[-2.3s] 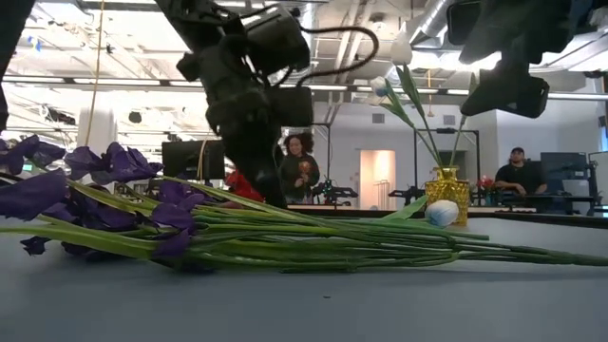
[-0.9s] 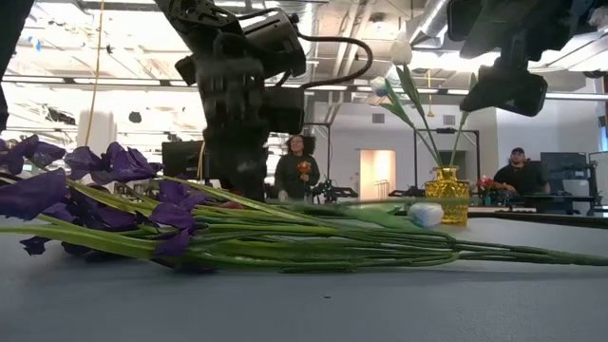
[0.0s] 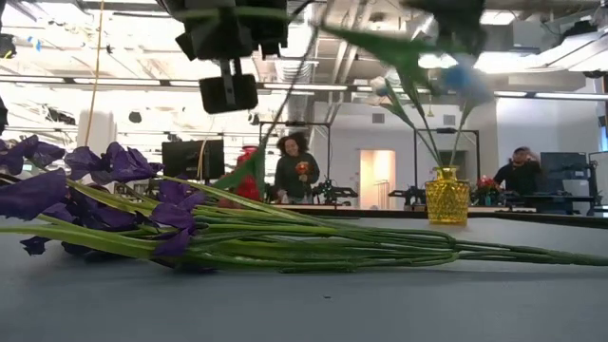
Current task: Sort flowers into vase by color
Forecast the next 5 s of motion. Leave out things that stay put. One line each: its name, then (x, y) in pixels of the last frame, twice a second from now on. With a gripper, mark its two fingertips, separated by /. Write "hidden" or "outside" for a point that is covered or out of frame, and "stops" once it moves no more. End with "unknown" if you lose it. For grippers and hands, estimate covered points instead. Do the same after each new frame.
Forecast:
red tulip: (261, 143) (264, 184) (271, 211) stops
robot's left gripper: (230, 7)/(230, 7) outside outside outside outside outside outside outside outside outside outside
robot's right gripper: outside/(403, 4) outside outside outside outside outside outside outside outside outside (443, 26)/(443, 26)

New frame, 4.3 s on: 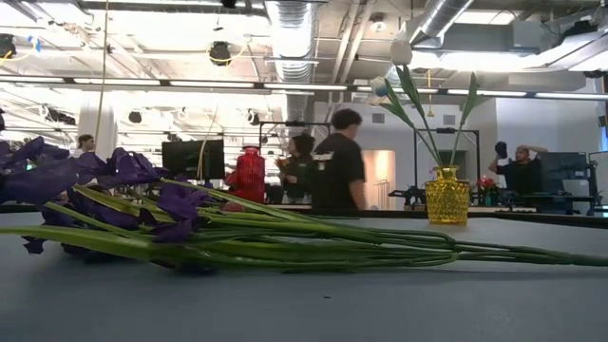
white and blue tulip: hidden hidden (443, 46) (430, 68) (428, 80) (420, 99) (410, 119) stops
robot's left gripper: outside outside outside outside (269, 1)/outside (265, 10)/outside (262, 15)/outside (260, 29)/outside (254, 124)/(216, 114) (306, 189)/(289, 195) (297, 232)/(283, 237)
robot's right gripper: outside outside (440, 57)/(440, 57) (426, 76)/(427, 76) (427, 103)/(427, 103) (426, 107)/(430, 108) (441, 120)/(451, 120) (447, 58)/(449, 86) (480, 37)/(479, 80) outside/(530, 49) outside

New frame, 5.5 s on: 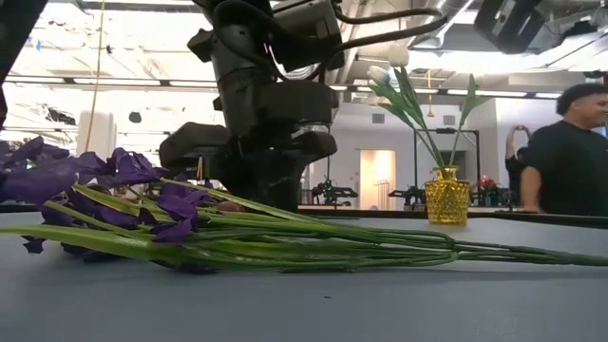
red tulip: (271, 211) (264, 210) (233, 114) (209, 65) (197, 41) (199, 50) (196, 46) (195, 39) (198, 42) stops
robot's left gripper: (281, 237)/(266, 241) (272, 228)/(272, 228) (302, 111)/(302, 111) (251, 54)/(251, 54) (250, 51)/(250, 51) (236, 67)/(236, 67) (254, 64)/(254, 64) (252, 56)/(252, 56) (251, 52)/(251, 52) (262, 50)/(262, 50) (262, 51)/(262, 51)
robot's right gripper: outside outside outside outside/(389, 10) (360, 65)/(361, 78) (356, 68)/(359, 78) (352, 80)/(352, 86) (349, 78)/(347, 85) (359, 72)/(359, 73) (364, 73)/(362, 83) (355, 75)/(356, 88)

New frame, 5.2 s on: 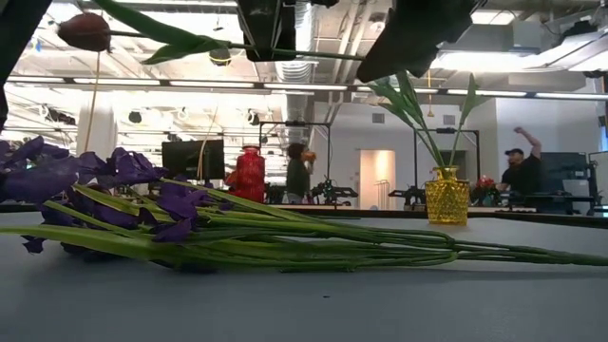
robot's left gripper: (263, 51)/(263, 51) (265, 37)/(256, 12) outside outside outside outside outside outside outside outside (263, 48)/(263, 48)
robot's right gripper: (362, 80)/(361, 83) (381, 79)/(381, 80) outside outside outside outside outside outside outside outside outside

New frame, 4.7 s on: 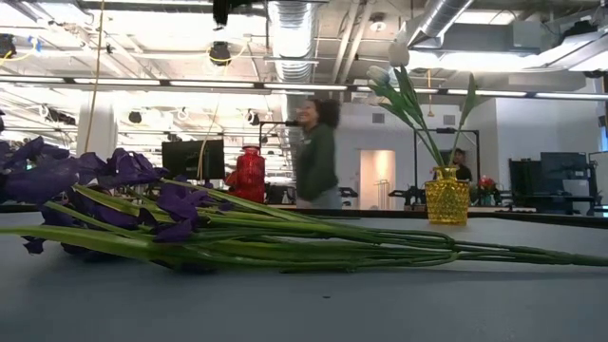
red tulip: hidden (243, 33) (245, 39) (247, 49) (247, 53) (250, 59) (255, 70) (252, 82) (246, 91) (239, 101) (236, 106)
robot's left gripper: outside (254, 67)/(254, 67) (256, 83)/(256, 83) (256, 88)/(256, 88) (254, 94)/(254, 94) (259, 101)/(259, 101) (260, 113)/(260, 113) (256, 122)/(258, 120) (244, 145)/(250, 137) (220, 139)/(225, 129) (163, 155)/(158, 137)
robot's right gripper: outside outside outside outside outside outside outside outside outside (408, 4)/(401, 57) (415, 79)/(399, 130)

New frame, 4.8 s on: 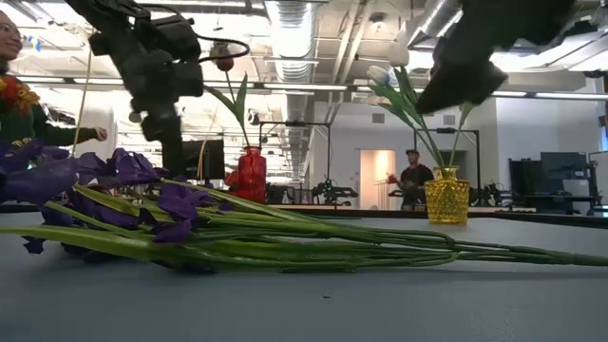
red tulip: hidden hidden hidden hidden (214, 148) (260, 40) (282, 29) (284, 33) (281, 40) (279, 48) (267, 54)
purple iris bunch: (216, 220) (216, 220) (216, 220) (218, 220) (229, 218) stops
robot's left gripper: (189, 151)/(190, 136) (147, 165)/(124, 157) (141, 213)/(93, 217) (129, 239)/(87, 238) (165, 191)/(164, 191) (276, 20)/(276, 20) (288, 13)/(288, 13) (287, 41)/(287, 41) (294, 13)/(294, 13) (291, 5)/(291, 5) (270, 39)/(270, 39)
robot's right gripper: (446, 60)/(424, 109) (382, 125)/(373, 166) (378, 92)/(372, 150) (407, 79)/(391, 150) (475, 55)/(442, 125) (471, 77)/(441, 124) (469, 92)/(441, 125) (489, 100)/(463, 129) (477, 106)/(453, 131) (479, 106)/(454, 131) (476, 102)/(451, 129)

